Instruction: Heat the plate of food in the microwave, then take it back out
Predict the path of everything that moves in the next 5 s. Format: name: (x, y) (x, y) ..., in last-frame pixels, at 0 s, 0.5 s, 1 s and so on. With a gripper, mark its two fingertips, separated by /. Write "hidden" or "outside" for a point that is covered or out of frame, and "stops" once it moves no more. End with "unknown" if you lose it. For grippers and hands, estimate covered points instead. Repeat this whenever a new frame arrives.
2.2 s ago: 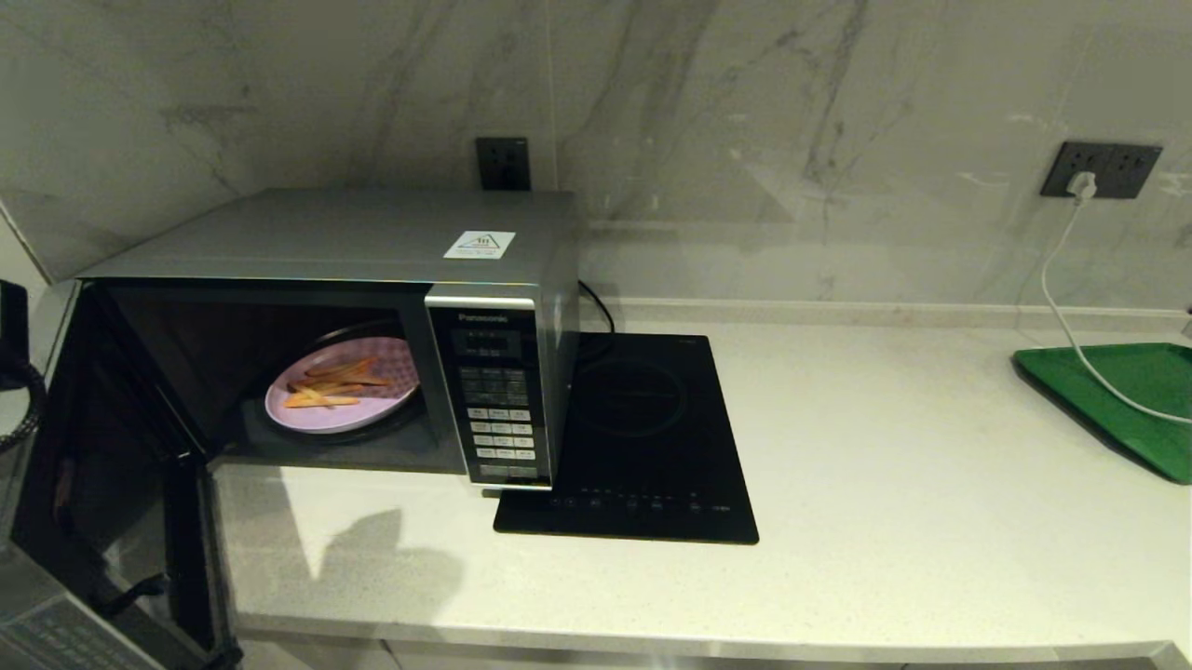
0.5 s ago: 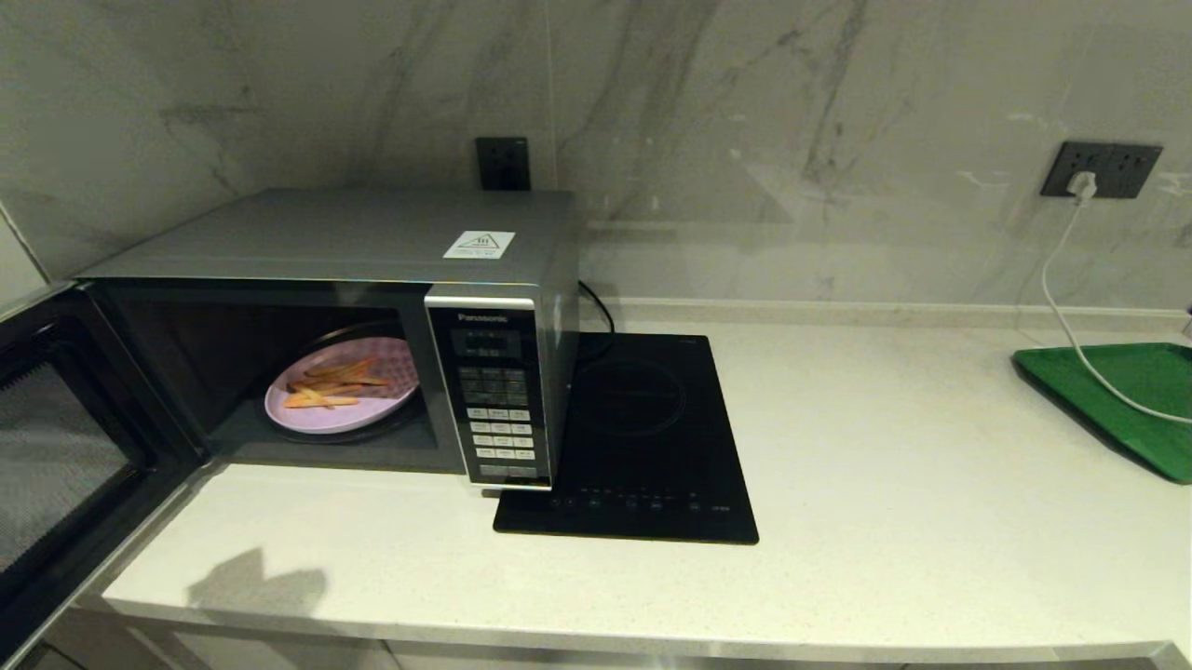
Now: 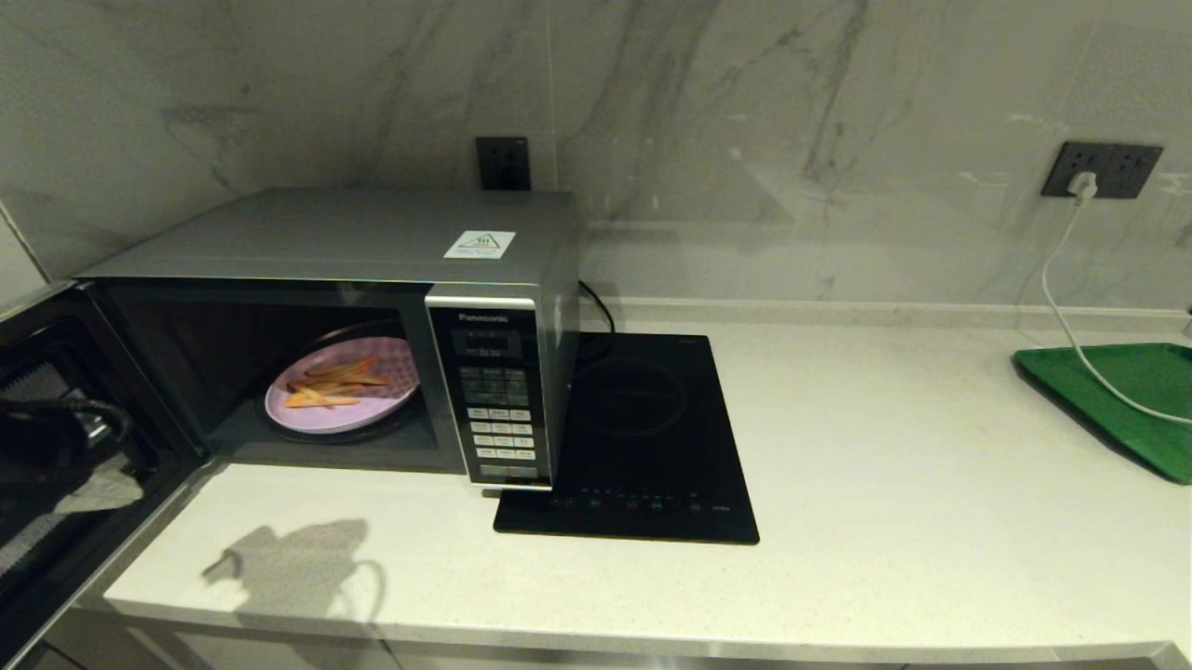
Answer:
robot's left gripper: (157, 485)/(160, 483) (298, 483)/(299, 481) (304, 462)/(305, 460) (260, 477)/(284, 426) (289, 486)/(320, 412) (314, 490)/(349, 411) (321, 495)/(357, 415) (331, 477)/(352, 432) (342, 457)/(343, 454) (337, 449)/(339, 447) (311, 427)/(312, 425)

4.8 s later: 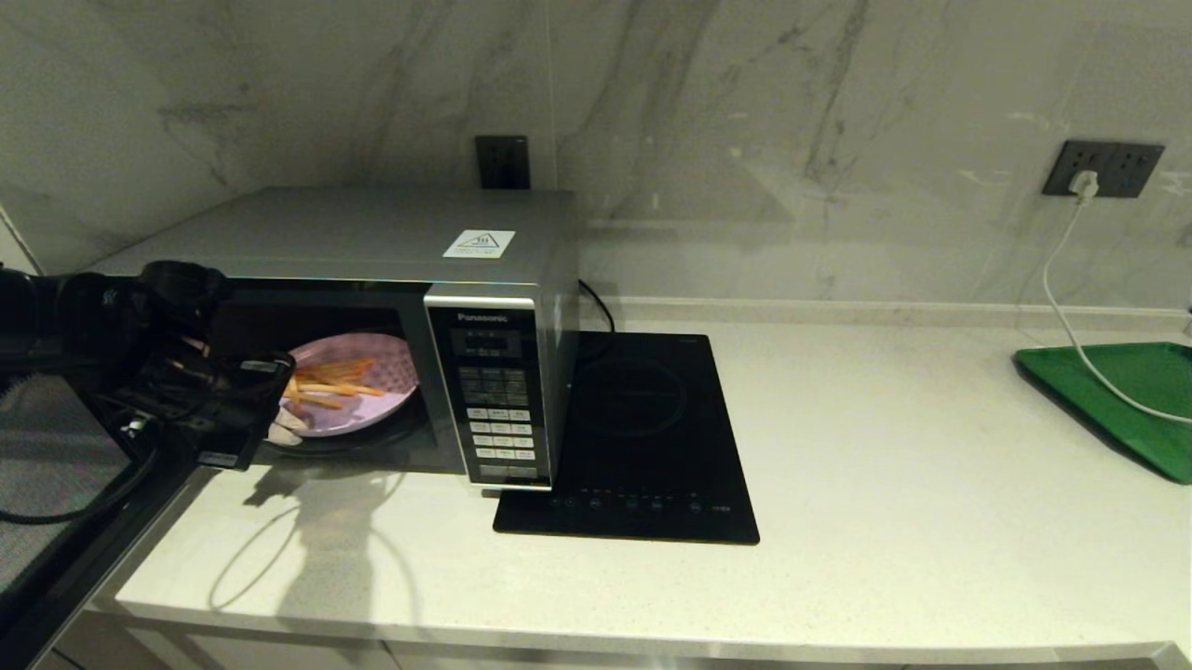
purple plate of fries: (341, 385) (329, 393) (313, 421) (360, 502) (408, 582) (549, 586) (624, 557) (648, 539) (654, 538) (659, 541) (666, 545)
robot's left gripper: (321, 431)/(322, 428) (303, 436)/(304, 434) (278, 480)/(279, 477) (217, 637)/(219, 633) (307, 668)/(310, 665) (461, 643)/(464, 641) (548, 580)/(551, 579) (580, 556)/(583, 555) (587, 554)/(590, 552) (592, 557)/(595, 555) (582, 564)/(613, 550)

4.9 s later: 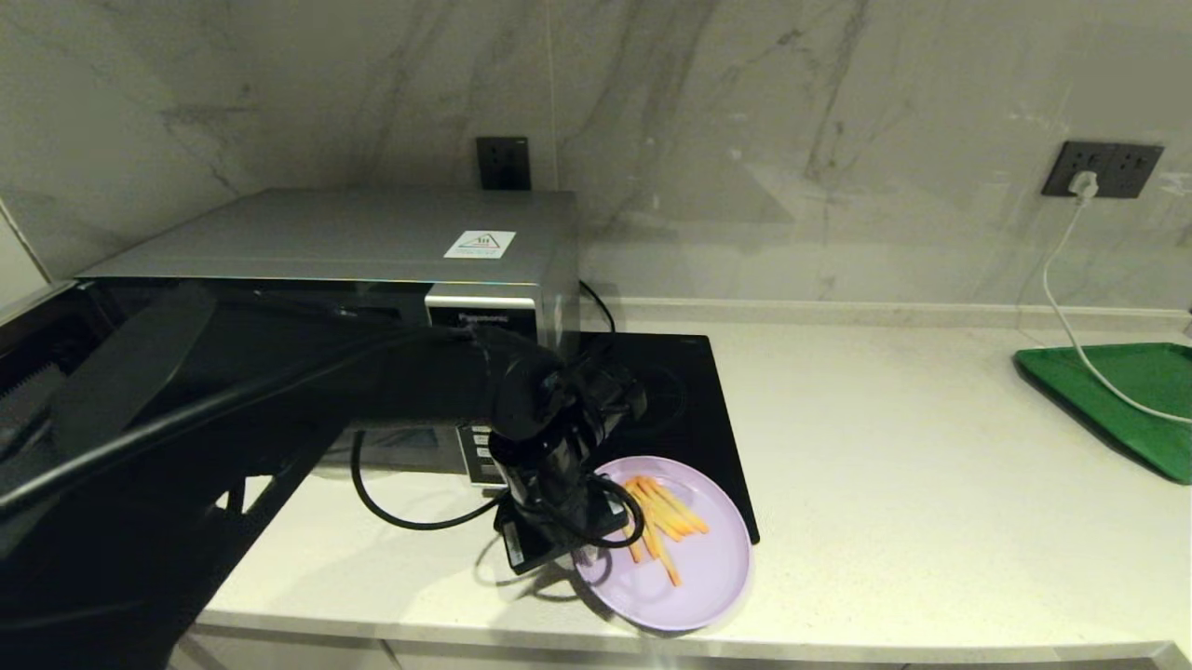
silver and black microwave door: (52, 465) (52, 465) (52, 465) (52, 465) (52, 465) (52, 465) (52, 465) (52, 465) (52, 465) (56, 477) (61, 491)
robot's left gripper: (590, 562)/(604, 556) (564, 568)/(625, 541) (523, 561)/(584, 531) (431, 645)/(434, 643) (129, 540)/(132, 538) outside outside outside outside outside outside

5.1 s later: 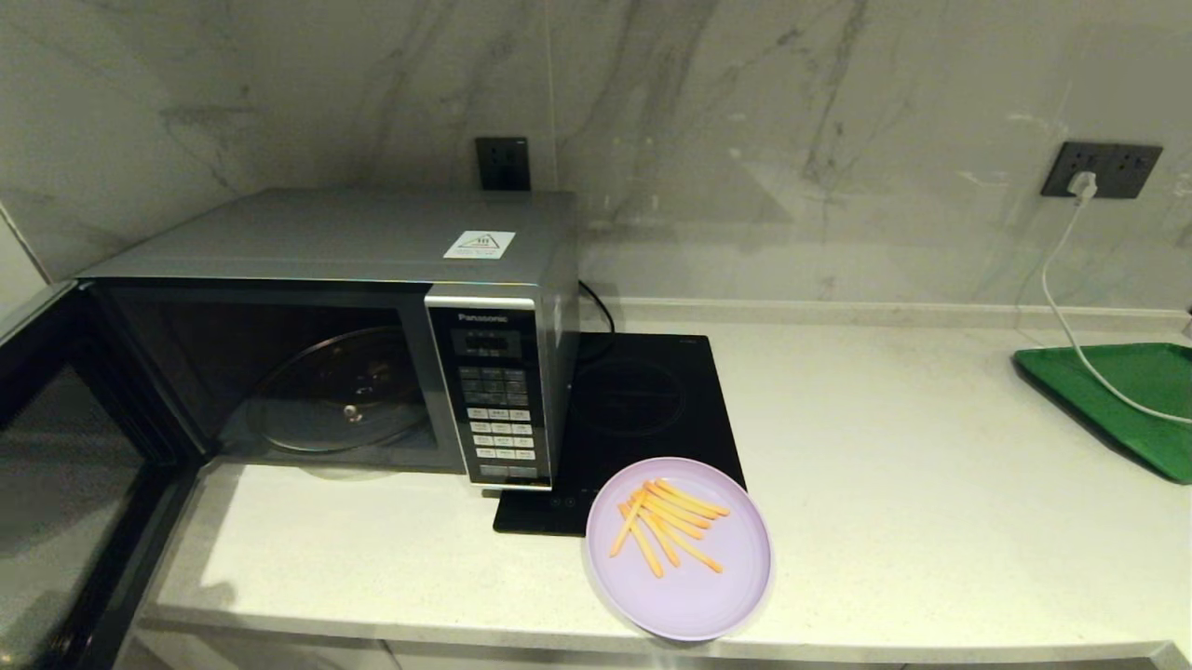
silver and black microwave door: (62, 493) (178, 482) (236, 441) (263, 410) (257, 415) (264, 399) (268, 390) stops
robot's left gripper: outside (70, 432)/(74, 430) (157, 354)/(161, 352) (199, 387)/(202, 385) (293, 385)/(296, 383) (387, 370)/(390, 368) (427, 369)/(430, 368) (423, 366)/(425, 365) (292, 406)/(295, 405) outside outside

